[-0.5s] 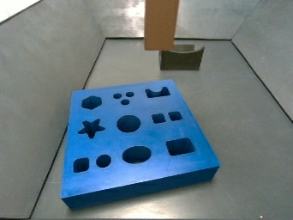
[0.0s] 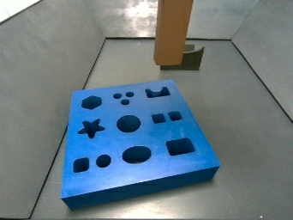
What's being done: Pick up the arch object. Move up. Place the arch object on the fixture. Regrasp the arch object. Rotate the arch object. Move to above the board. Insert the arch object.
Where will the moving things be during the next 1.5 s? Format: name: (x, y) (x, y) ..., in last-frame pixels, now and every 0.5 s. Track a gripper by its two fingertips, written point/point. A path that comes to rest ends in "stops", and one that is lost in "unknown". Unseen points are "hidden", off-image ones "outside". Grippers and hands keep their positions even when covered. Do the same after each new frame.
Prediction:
brown arch block: (174, 16) (170, 29) (165, 47) (162, 54)
gripper: outside (186, 18)/(164, 18) (180, 38)/(160, 38) (177, 47)/(157, 47)

